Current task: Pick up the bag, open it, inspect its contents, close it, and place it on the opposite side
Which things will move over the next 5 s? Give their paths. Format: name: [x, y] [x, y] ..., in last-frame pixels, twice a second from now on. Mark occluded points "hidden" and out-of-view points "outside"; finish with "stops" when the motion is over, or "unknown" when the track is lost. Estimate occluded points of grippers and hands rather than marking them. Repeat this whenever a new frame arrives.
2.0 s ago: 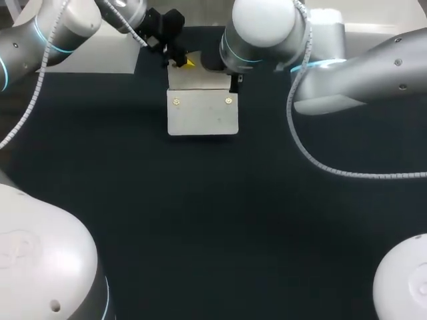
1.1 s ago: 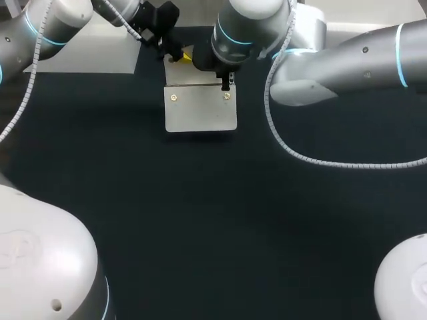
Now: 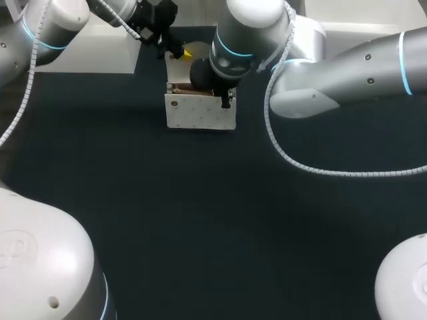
white handbag: [200, 87] [201, 89] [201, 90] [202, 92] [202, 92] [202, 92] [202, 92] [201, 93] [201, 92] [204, 93] [206, 95]
robot's left gripper: [187, 53] [187, 56] [187, 58] [187, 58] [187, 58] [188, 58] [188, 58] [187, 58] [190, 58] [193, 60] [192, 67]
robot's right gripper: [216, 91] [218, 87] [218, 94] [219, 97] [218, 97] [218, 96] [218, 96] [219, 86] [224, 75] [227, 81] [228, 98]

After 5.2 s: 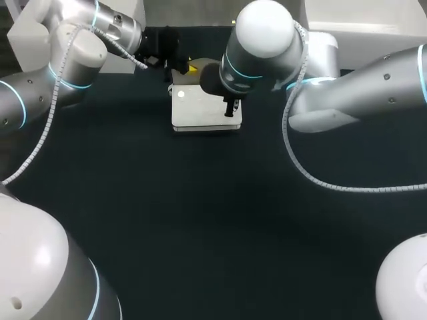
white handbag: [206, 95] [205, 97] [204, 98] [204, 99] [204, 99] [203, 99] [203, 101] [203, 104] stops
robot's left gripper: [193, 67] [192, 67] [193, 71] [196, 72] [196, 73] [196, 73] [195, 75] [194, 85] [191, 81] [192, 82] [190, 95]
robot's right gripper: [228, 95] [225, 99] [225, 111] [224, 115] [225, 116] [225, 112] stops

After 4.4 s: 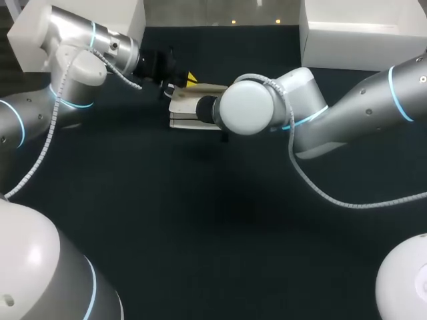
robot's left gripper: [192, 81] [190, 94] [190, 91] [191, 90] [191, 93] [188, 101] [190, 96] [192, 99] [191, 99] [189, 92] [177, 84]
robot's right gripper: [225, 112] [225, 112] [225, 112] [225, 112] [225, 112] [225, 112] [225, 112] [226, 112] [225, 112] [226, 111] [229, 97]

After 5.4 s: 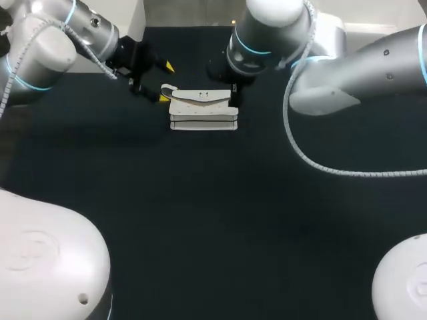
robot's left gripper: [167, 83] [163, 80] [168, 80] [159, 81] [155, 81] [154, 88] [160, 94] [164, 95] [170, 95] [174, 96] [174, 97]
robot's right gripper: [234, 86] [233, 80] [235, 79] [243, 76] [245, 80] [245, 85] [246, 89] [240, 95] [237, 95] stops

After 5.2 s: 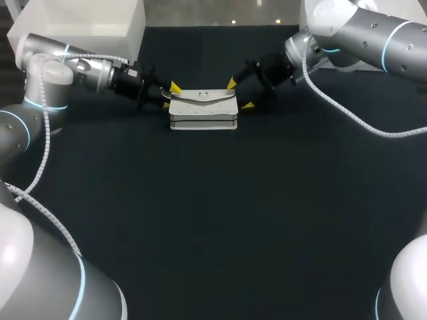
white handbag: [203, 109] [203, 109] [204, 109] [204, 110] [205, 110] [205, 110] [205, 110] [205, 110] [195, 109] [181, 108] [159, 107]
robot's left gripper: [173, 96] [174, 96] [174, 99] [174, 99] [175, 100] [174, 96] [168, 100] [171, 105] [169, 105] [153, 101] [141, 102]
robot's right gripper: [239, 97] [234, 97] [232, 100] [233, 98] [234, 100] [235, 98] [249, 95] [263, 96] [275, 95] [274, 94] [292, 89]

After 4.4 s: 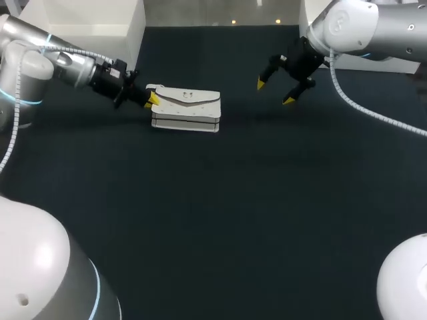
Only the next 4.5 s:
white handbag: [185, 109] [164, 108] [142, 106] [120, 105] [99, 104] [81, 103] [75, 101] stops
robot's left gripper: [154, 102] [147, 101] [112, 100] [87, 97] [65, 99] [45, 97] [39, 96] [40, 92] [32, 85] [46, 73]
robot's right gripper: [274, 93] [286, 92] [310, 85] [320, 82] [324, 81] stops

